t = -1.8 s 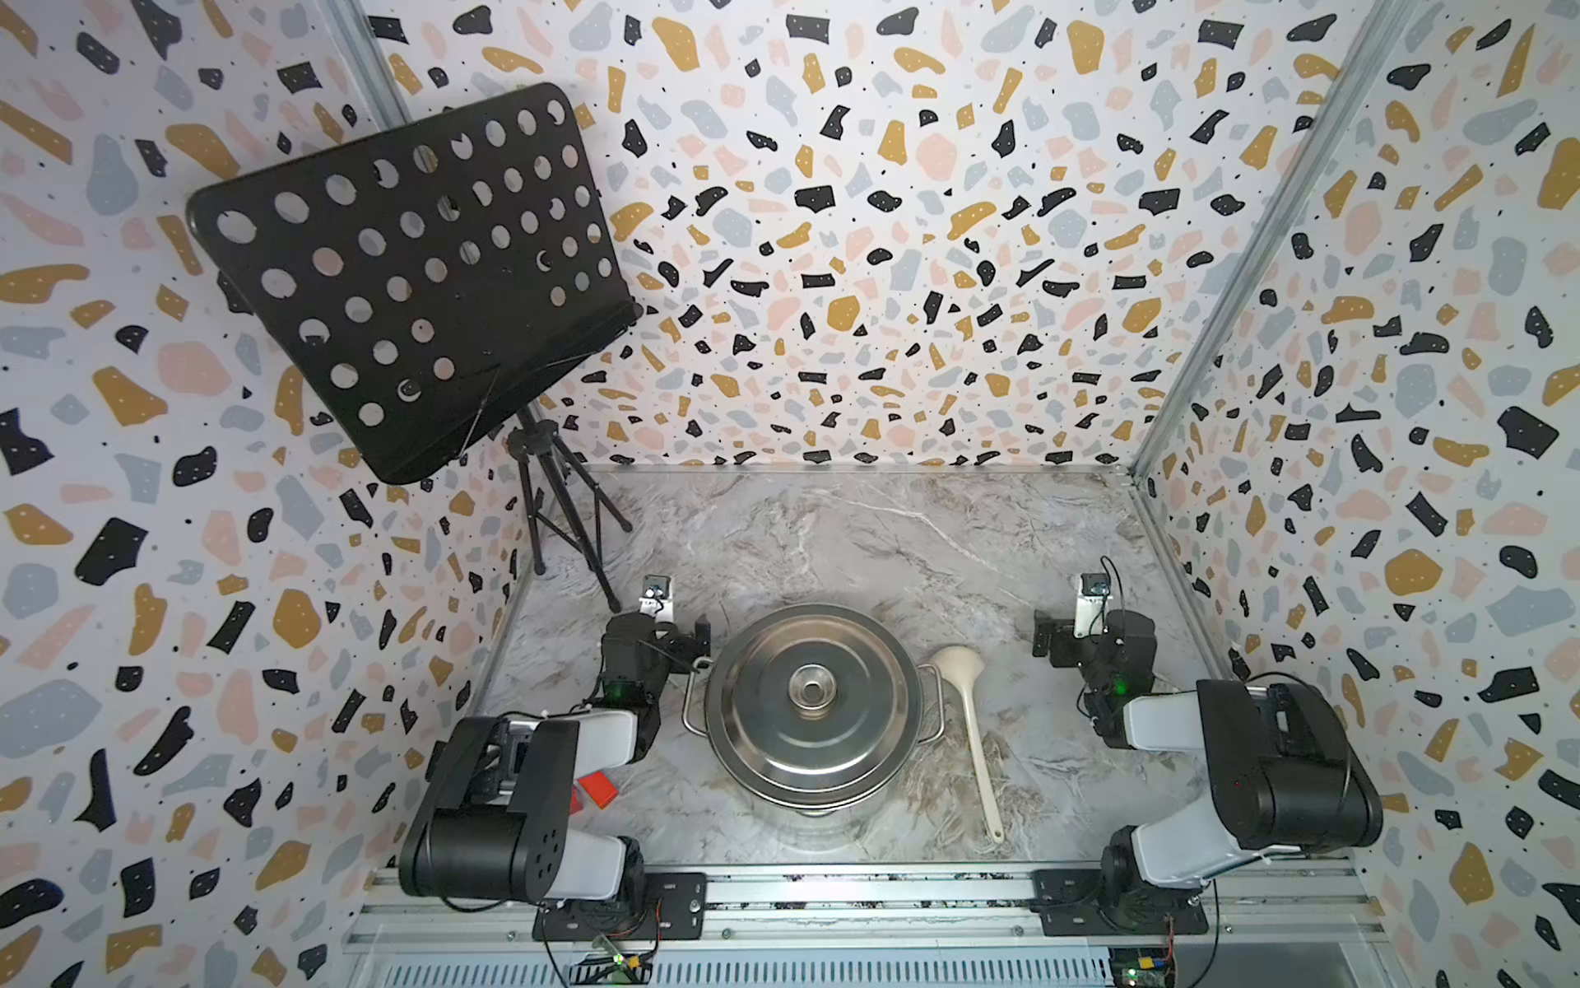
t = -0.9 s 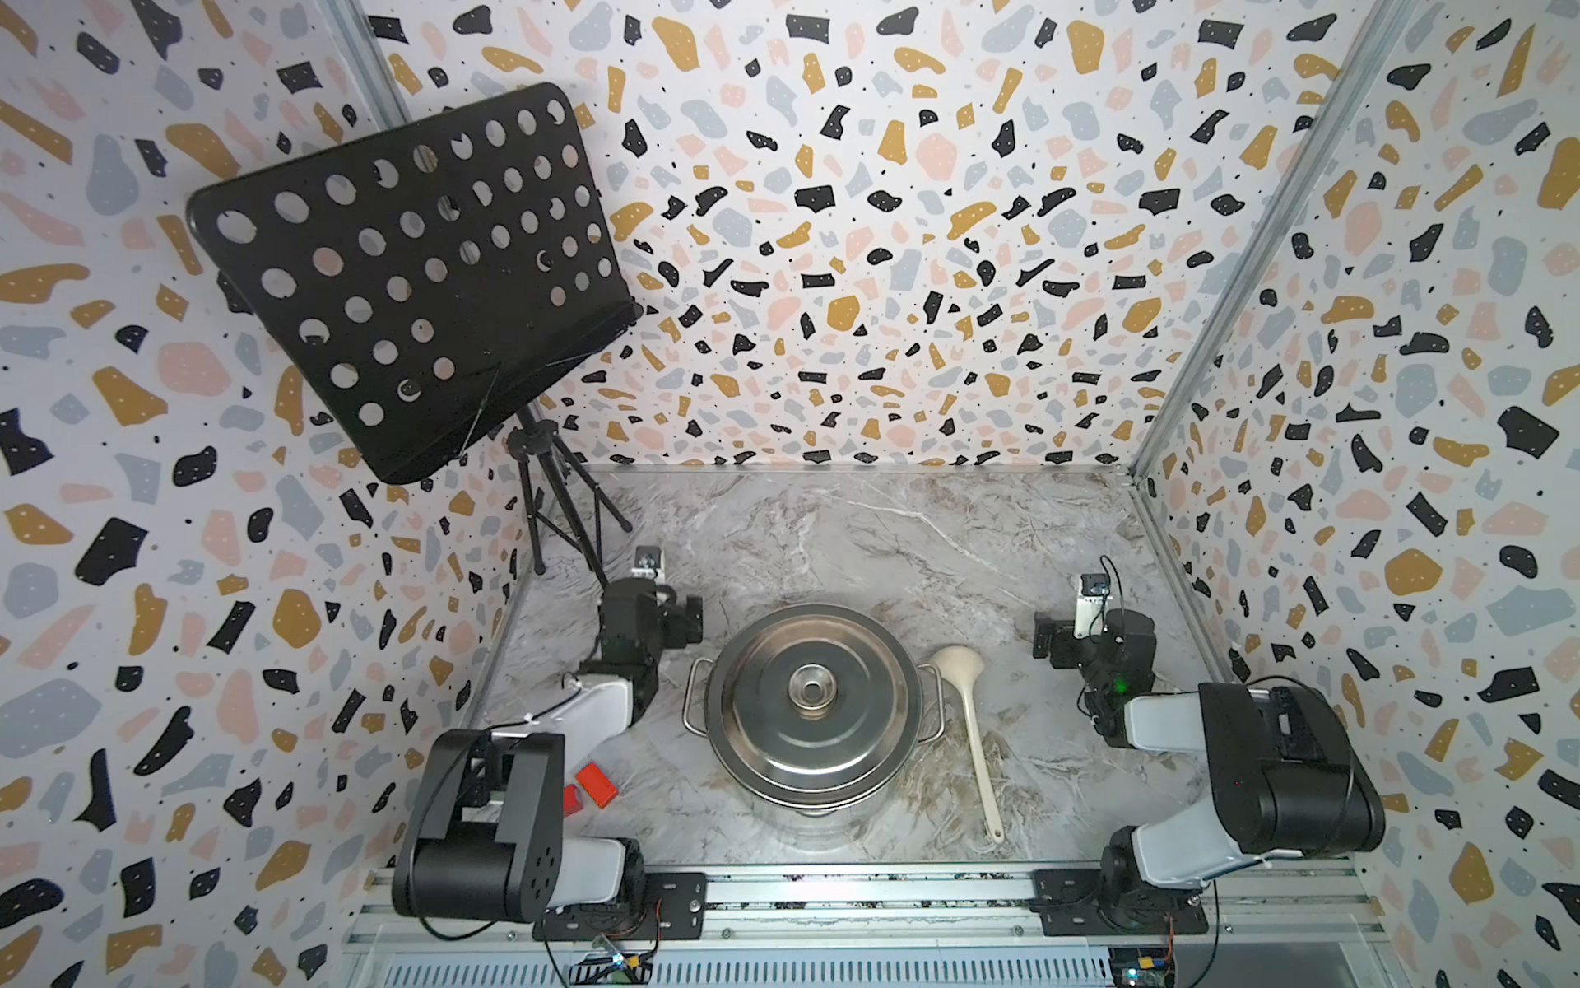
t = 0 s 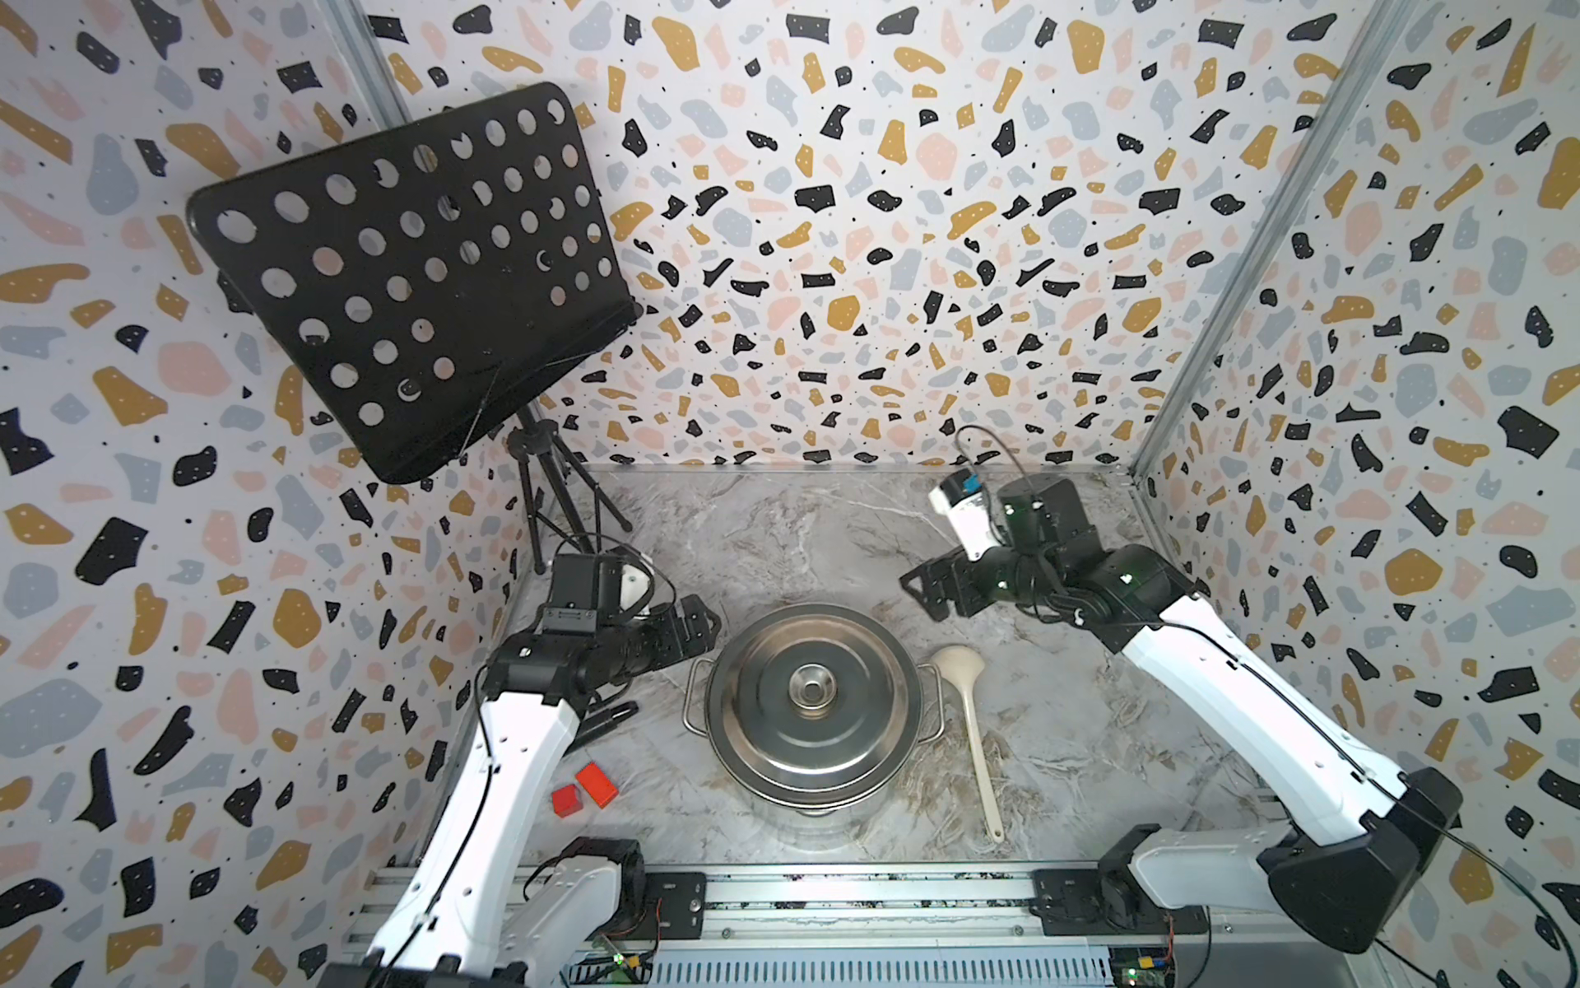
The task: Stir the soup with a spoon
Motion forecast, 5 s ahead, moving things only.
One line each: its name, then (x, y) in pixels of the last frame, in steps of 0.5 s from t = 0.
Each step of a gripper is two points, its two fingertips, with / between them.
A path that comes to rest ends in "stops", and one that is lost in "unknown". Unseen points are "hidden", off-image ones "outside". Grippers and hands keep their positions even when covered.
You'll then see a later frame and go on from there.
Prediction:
steel pot lid: (812, 701) (812, 701) (812, 701) (812, 701) (810, 696) (920, 597) (995, 558) (1029, 573) (1063, 589) (1076, 595) (1076, 595)
robot's left gripper: (658, 646)/(718, 624) (653, 671)/(714, 648) (659, 672)/(719, 648) (662, 672)/(721, 649) (664, 673)/(723, 649) (667, 661)/(726, 636) (702, 638)/(760, 615) (769, 630)/(835, 629) (712, 615)/(783, 620) (714, 613)/(786, 617) (737, 630)/(804, 638)
robot's right gripper: (902, 582)/(954, 556) (812, 747)/(849, 677) (798, 725)/(836, 664) (795, 710)/(827, 664) (801, 701)/(827, 665) (855, 587)/(889, 566) (1047, 533)/(1089, 533) (1078, 578)/(1114, 588) (1063, 577)/(1096, 586) (1055, 564)/(1111, 577) (982, 670)/(1026, 675)

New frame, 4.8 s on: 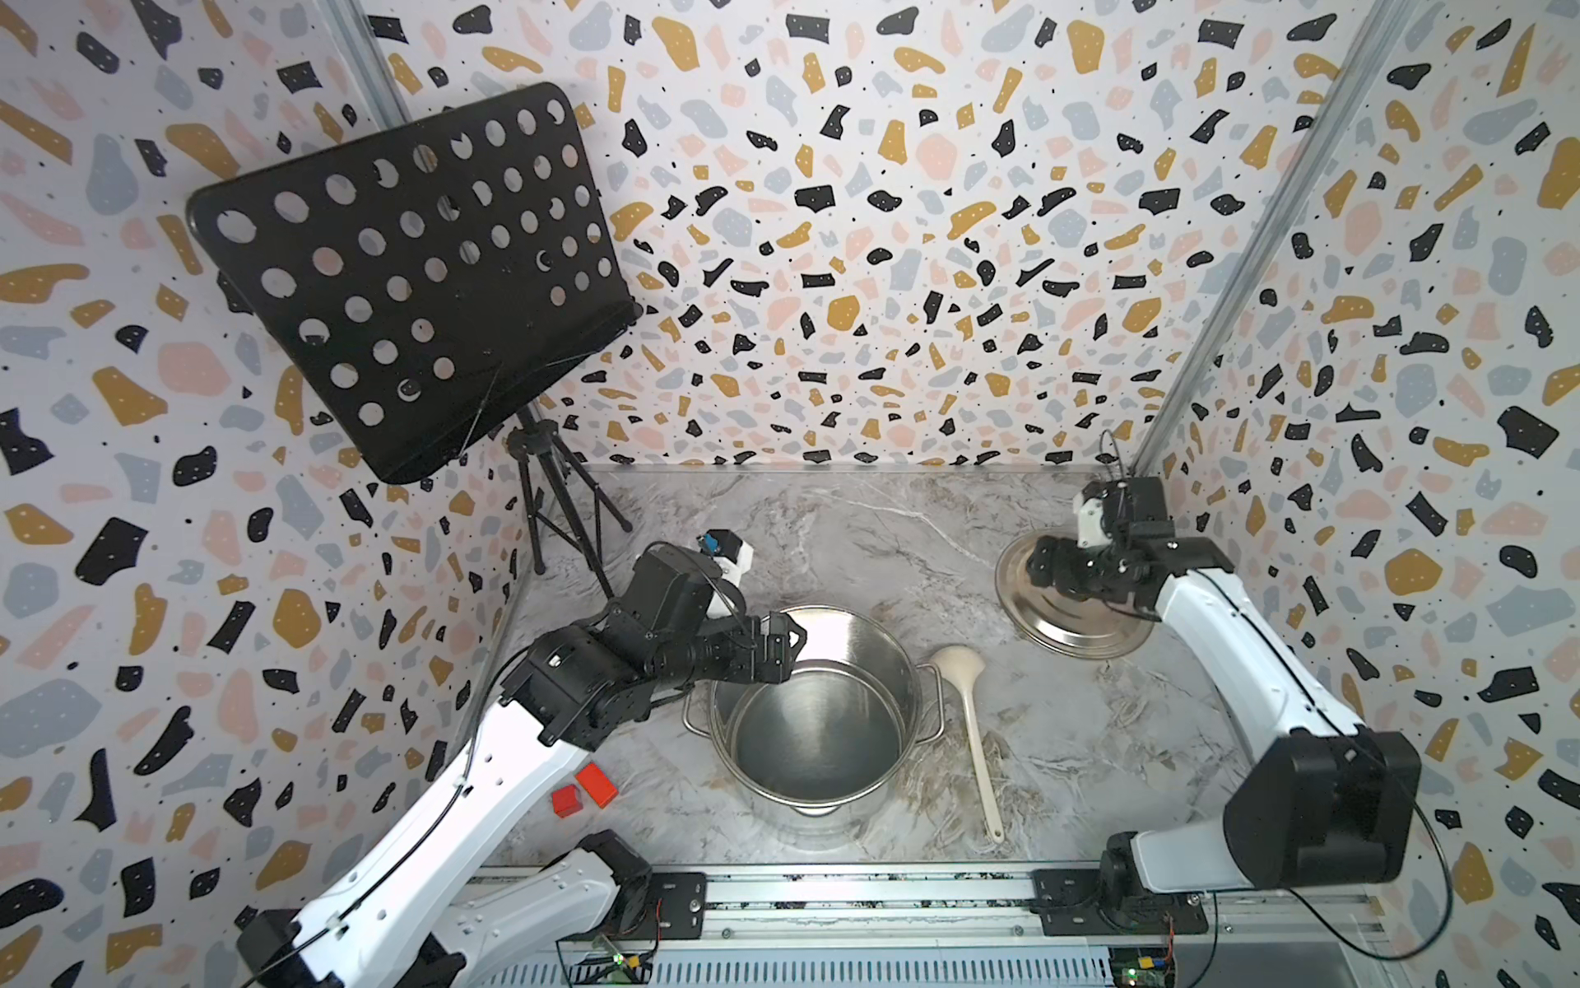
cream spoon: (973, 731) (973, 731) (973, 731) (979, 724) (996, 661) (979, 595) (948, 598) (912, 603) (865, 598) hidden hidden
robot's left gripper: (735, 630)/(804, 637) (728, 624)/(795, 633) (713, 619)/(780, 630) (710, 617)/(779, 630) (719, 595)/(779, 632) (867, 621)/(876, 698) (973, 675)/(963, 727) (975, 684)/(973, 694) (929, 635)/(931, 643) (793, 645)/(797, 652) (803, 663)/(808, 669)
robot's right gripper: (1026, 567)/(1079, 578) (976, 712)/(1012, 717) (960, 715)/(986, 720) (959, 725)/(973, 728) (980, 658)/(984, 658) (953, 573)/(956, 574) (917, 589)/(920, 592) (913, 600)/(916, 604) (935, 617)/(954, 641) (989, 645)/(1039, 655) (987, 641)/(1044, 643)

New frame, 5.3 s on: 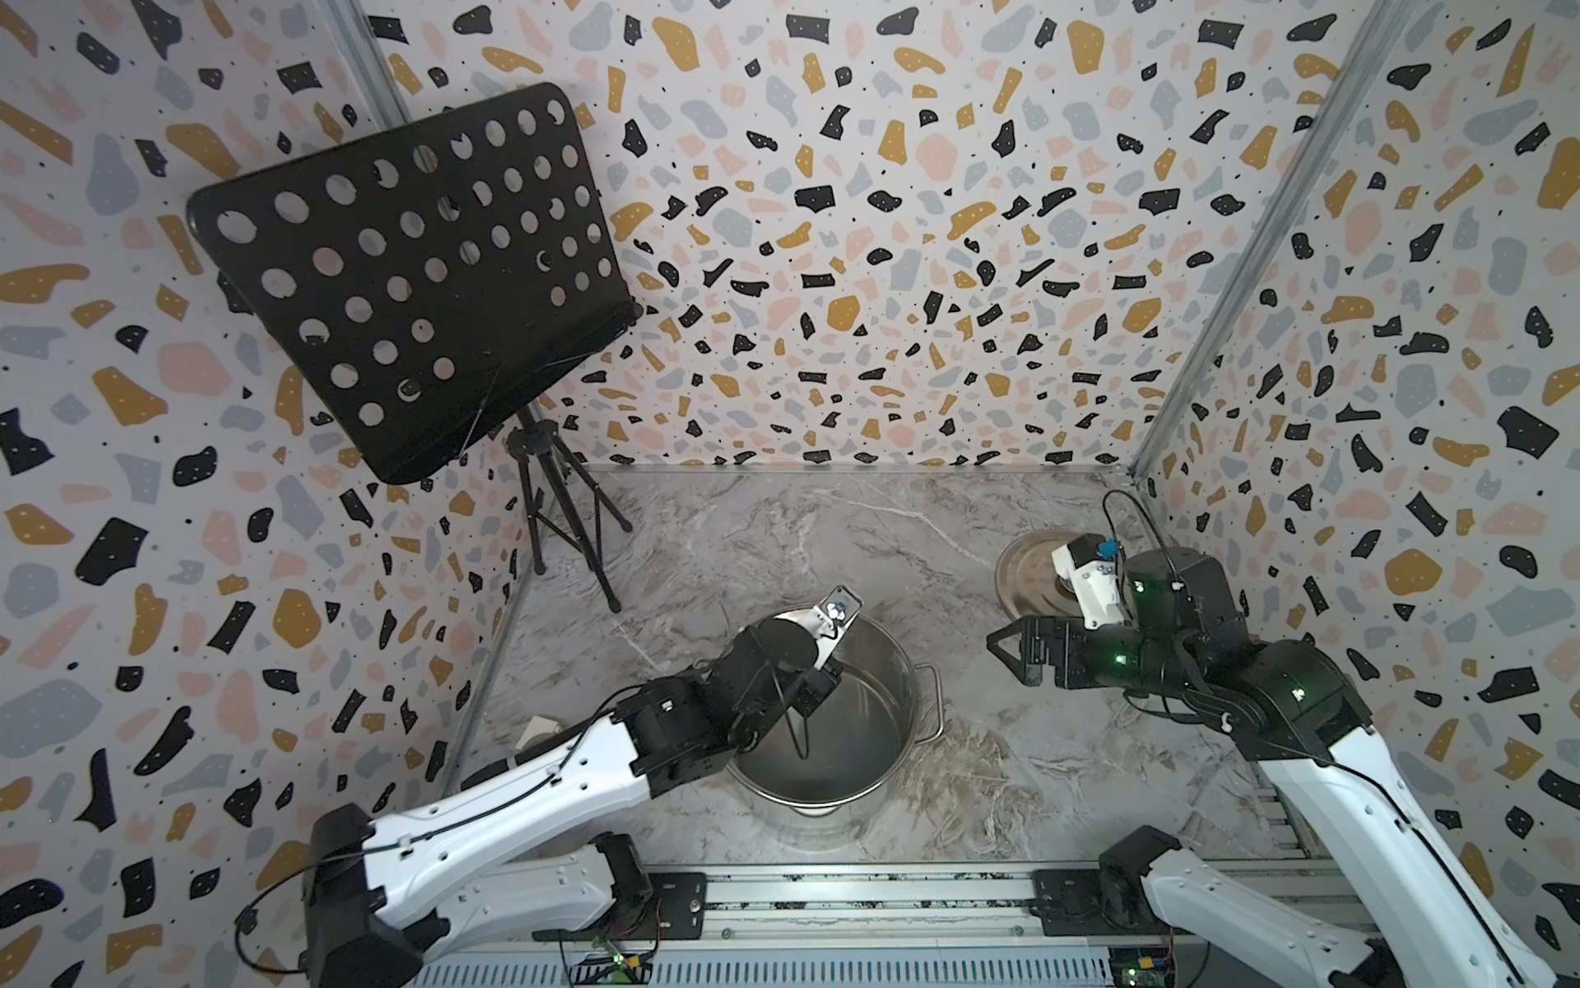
cream spoon: hidden (854, 684) (839, 756) (765, 743) (796, 703) (852, 719) (822, 753) (811, 712) (803, 687) (806, 725) (810, 763)
robot's left gripper: (823, 626)/(827, 631) (916, 619)/(920, 624) (909, 715)/(912, 722) (798, 671)/(802, 676) (839, 613)/(844, 617) (922, 656)/(925, 661) (857, 711)/(860, 716) (797, 645)/(802, 649) (859, 597)/(863, 601) (928, 654)/(932, 660) (854, 706)/(858, 712)

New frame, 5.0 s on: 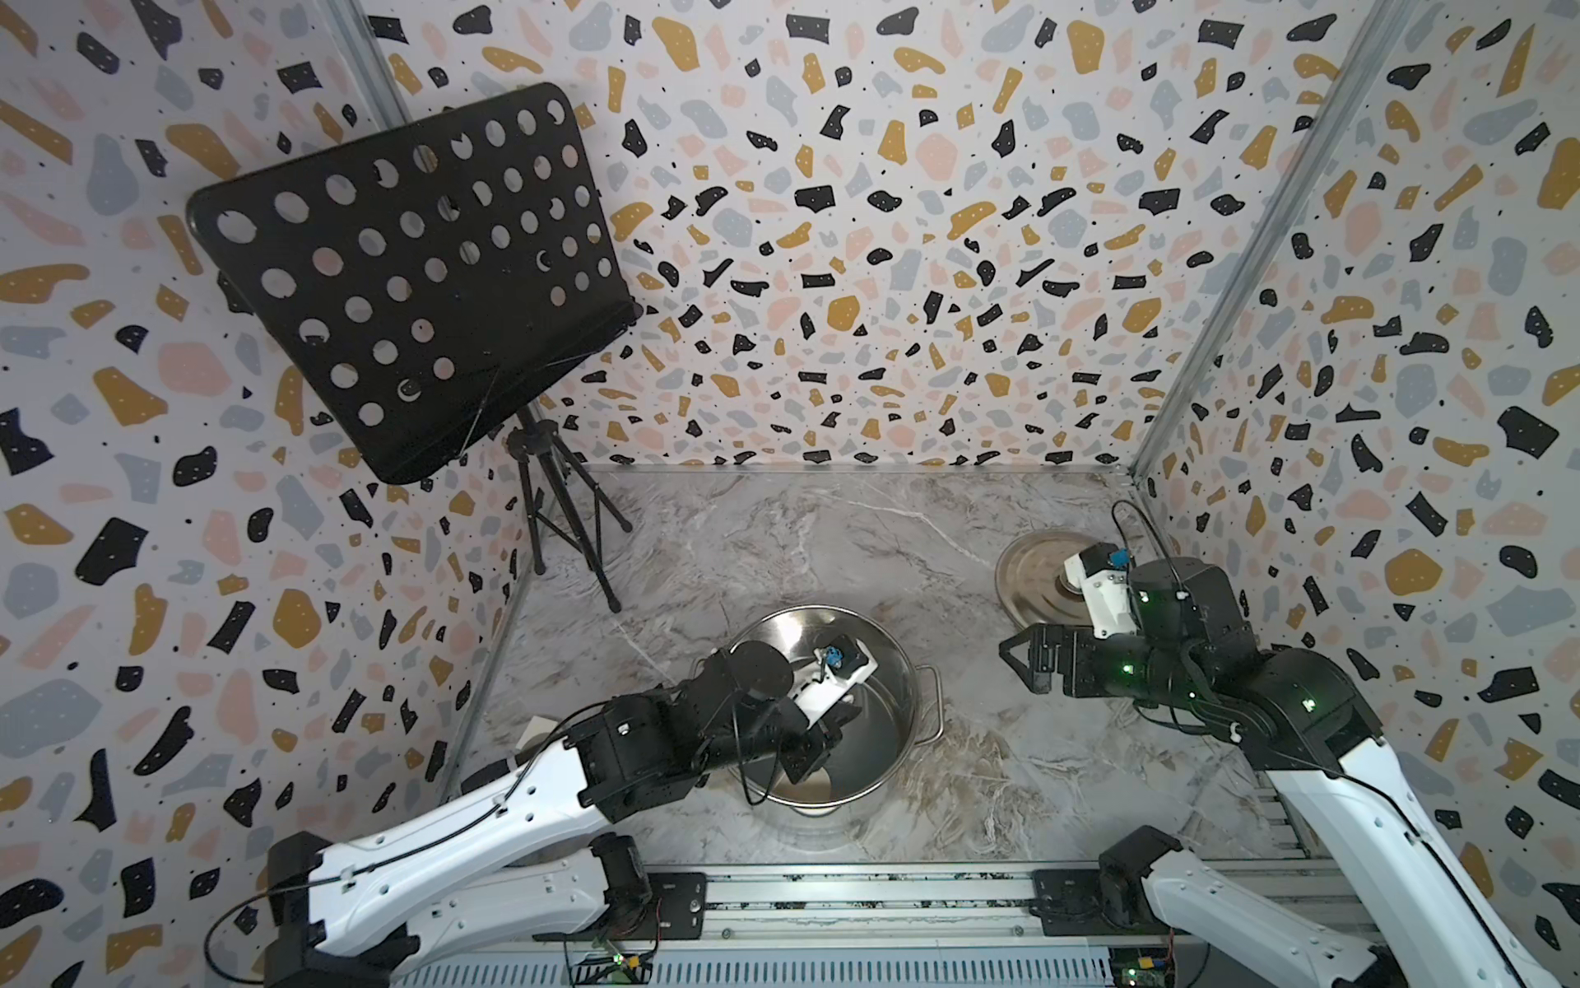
cream spoon: (810, 763) (803, 725) (803, 701) (833, 738) (797, 746) (786, 709) (843, 697) (839, 733) (770, 746) (778, 692) (861, 687)
robot's left gripper: (854, 706)/(858, 712) (789, 655)/(794, 659) (854, 612)/(859, 616) (918, 664)/(922, 669) (825, 688)/(829, 693) (791, 630)/(796, 633) (873, 599)/(878, 603) (893, 669)/(897, 674) (800, 674)/(805, 678) (808, 617)/(813, 620) (895, 614)/(899, 619)

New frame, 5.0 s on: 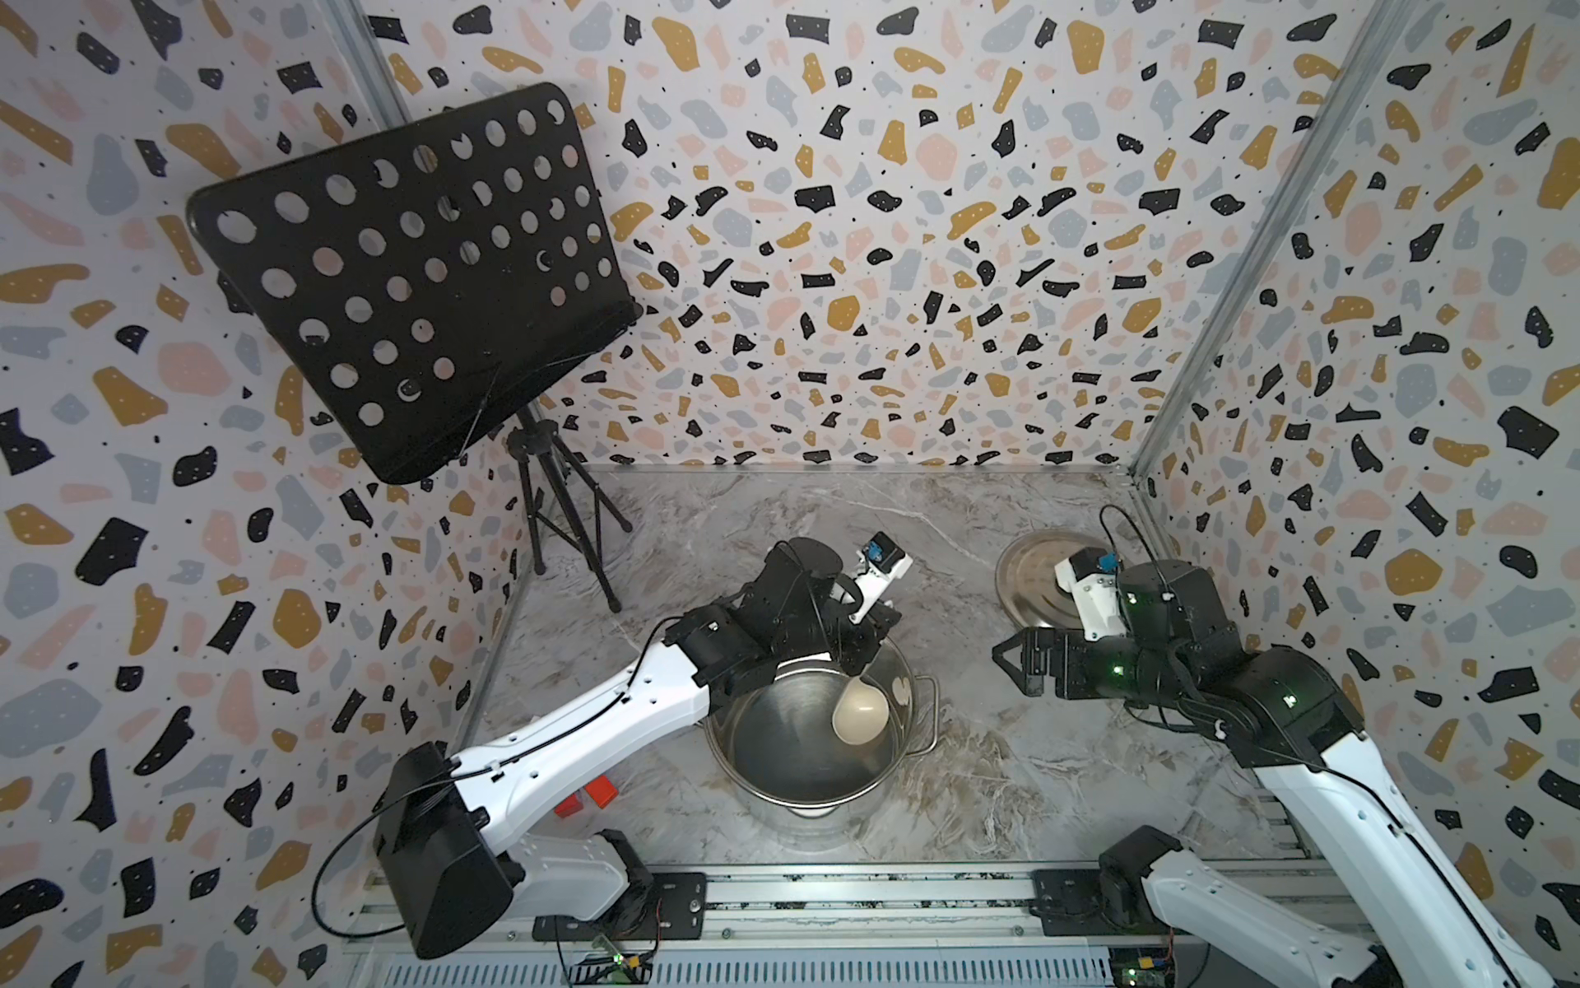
cream spoon: (862, 687) (843, 682) (824, 677) (805, 672) (788, 686) (772, 700) (755, 714) (839, 698) (847, 740) (824, 723) (798, 689)
robot's left gripper: (895, 614)/(899, 619) (875, 688)/(878, 693) (777, 656)/(781, 660) (825, 596)/(829, 599) (902, 642)/(906, 647) (829, 704)/(832, 709) (778, 634)/(783, 638) (869, 611)/(873, 615) (892, 682)/(894, 687) (804, 681)/(808, 686) (803, 615)/(808, 619)

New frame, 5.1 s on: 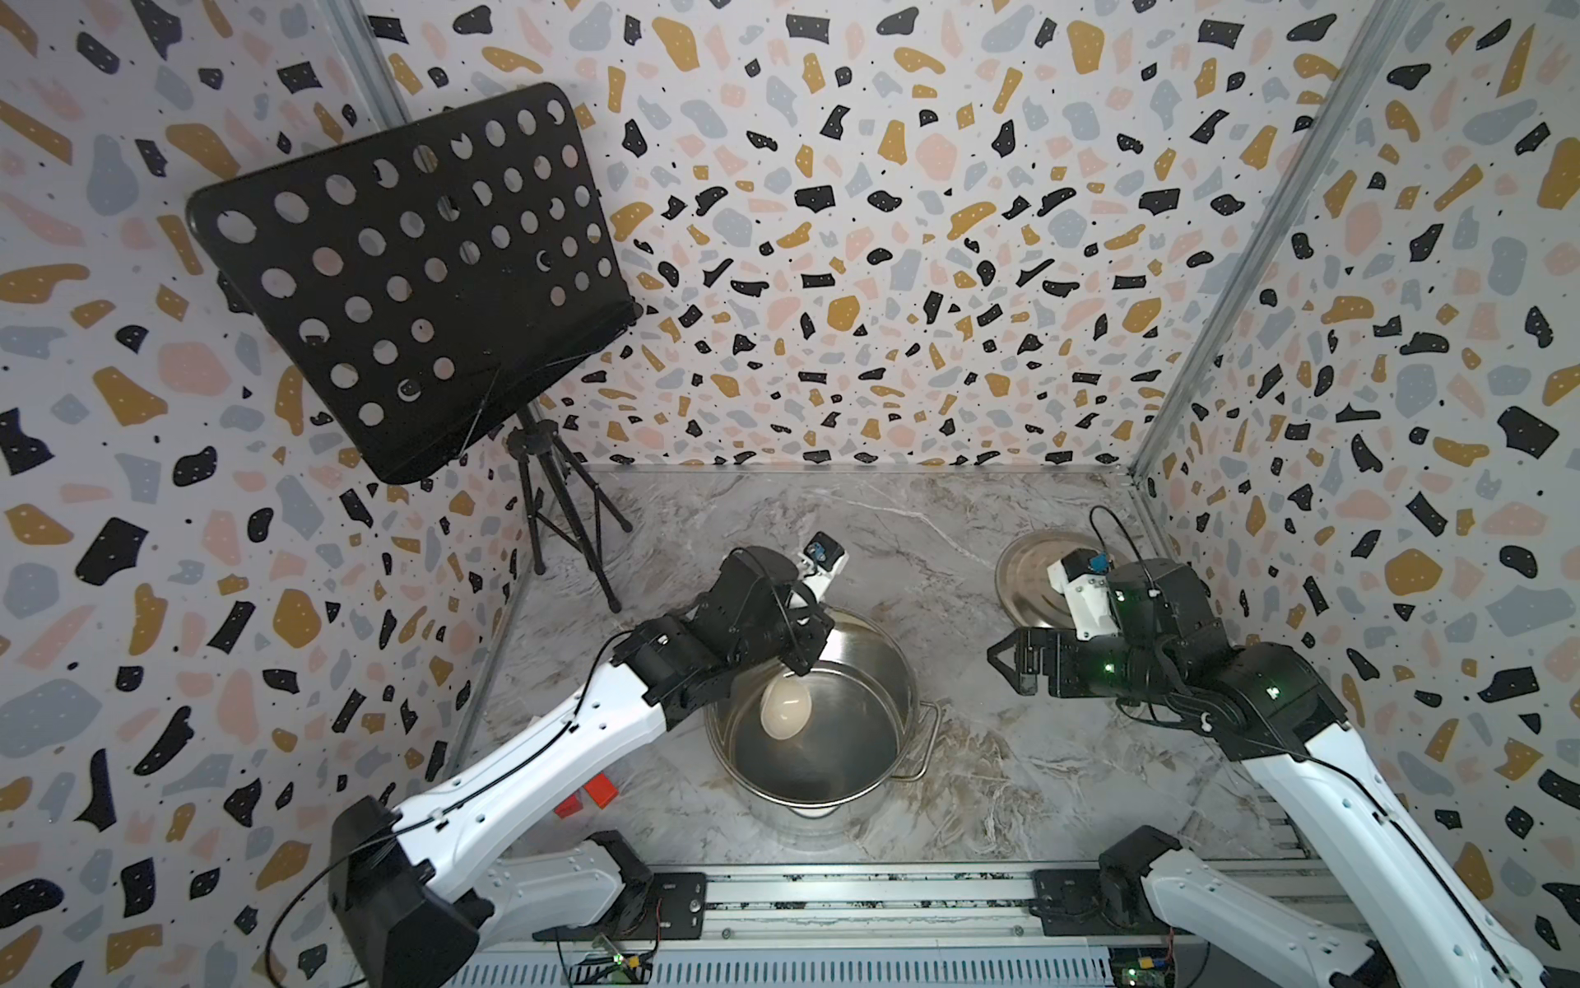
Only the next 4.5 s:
cream spoon: (793, 682) (874, 706) (812, 763) (760, 726) (769, 738) (778, 749) (787, 761) (778, 717) (852, 702) (862, 746)
robot's left gripper: (824, 608)/(829, 611) (906, 635)/(909, 640) (843, 721)/(845, 728) (785, 657)/(789, 662) (866, 613)/(869, 618) (904, 687)/(906, 693) (819, 714)/(821, 721) (812, 642)/(816, 647) (897, 632)/(900, 637) (884, 705)/(886, 711)

